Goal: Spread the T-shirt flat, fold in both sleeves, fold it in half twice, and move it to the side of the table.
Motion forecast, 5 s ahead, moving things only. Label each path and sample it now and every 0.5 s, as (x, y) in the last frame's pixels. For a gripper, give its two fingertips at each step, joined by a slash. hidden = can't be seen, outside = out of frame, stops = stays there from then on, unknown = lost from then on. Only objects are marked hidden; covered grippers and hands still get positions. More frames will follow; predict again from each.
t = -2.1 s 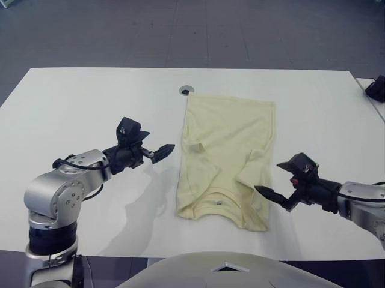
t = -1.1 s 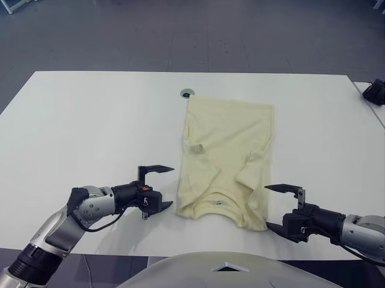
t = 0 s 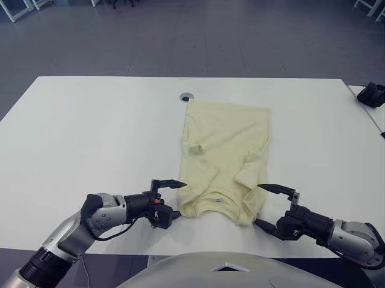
pale yellow T-shirt: (225, 163) (225, 163) (221, 175) (218, 187) (219, 180) (222, 168) (225, 157) (226, 148) (227, 141) stops
left gripper: (188, 184)/(183, 213) (188, 199)/(185, 212) (178, 219)/(176, 228) (168, 239)/(167, 244) (170, 208)/(170, 212) (176, 164)/(176, 167) (183, 125)/(184, 128) (195, 111)/(196, 113) (203, 100)/(205, 102) (188, 93)/(196, 99) (168, 82)/(186, 98)
right gripper: (257, 185)/(253, 220) (251, 196)/(253, 216) (256, 219)/(258, 232) (260, 242)/(262, 248) (262, 217)/(263, 221) (263, 179)/(262, 184) (263, 147)/(262, 152) (263, 137)/(261, 142) (263, 131)/(261, 134) (267, 124)/(262, 128) (274, 102)/(261, 111)

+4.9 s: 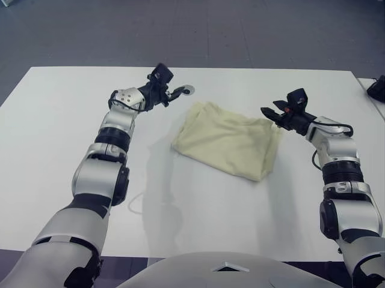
pale yellow T-shirt: (227, 141) (227, 141) (218, 153) (211, 158) (209, 158) (209, 158) (209, 158) (208, 158) (206, 164) (204, 167) (202, 157)
left gripper: (165, 74)/(185, 88) (182, 112)/(194, 140) (173, 98)/(178, 128) (157, 79)/(165, 114) (159, 126)/(162, 161) (177, 172)/(174, 198) (185, 185)/(182, 199) (182, 189)/(180, 195) (174, 193)/(172, 197) (166, 190)/(165, 195) (166, 157)/(167, 163)
right gripper: (273, 102)/(260, 108) (281, 103)/(261, 125) (256, 131)/(253, 161) (257, 117)/(250, 151) (269, 145)/(266, 179) (259, 167)/(263, 199) (246, 171)/(251, 194) (243, 182)/(247, 191) (241, 194)/(246, 199) (242, 194)/(247, 198) (241, 157)/(242, 163)

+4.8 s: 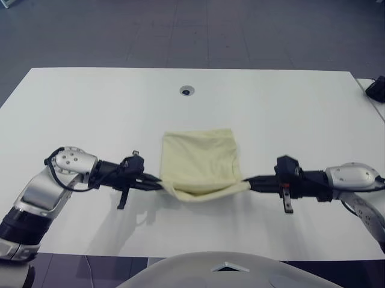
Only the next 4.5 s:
pale yellow T-shirt: (202, 166) (202, 145) (201, 146) (200, 143) (214, 138) (247, 129) (297, 136) (310, 138) stops
left gripper: (162, 181)/(163, 187) (170, 121)/(172, 126) (171, 123)/(173, 127) (166, 107)/(172, 114) (155, 89)/(171, 101) (147, 58)/(173, 75) (124, 86)/(164, 92) (125, 101)/(165, 101) (127, 98)/(167, 98) (128, 95)/(167, 94)
right gripper: (243, 181)/(247, 187) (239, 122)/(235, 128) (236, 127)/(232, 131) (240, 113)/(234, 117) (241, 107)/(229, 118) (267, 123)/(248, 136) (324, 142)/(290, 144) (300, 119)/(264, 118) (292, 111)/(254, 110) (292, 109)/(254, 108)

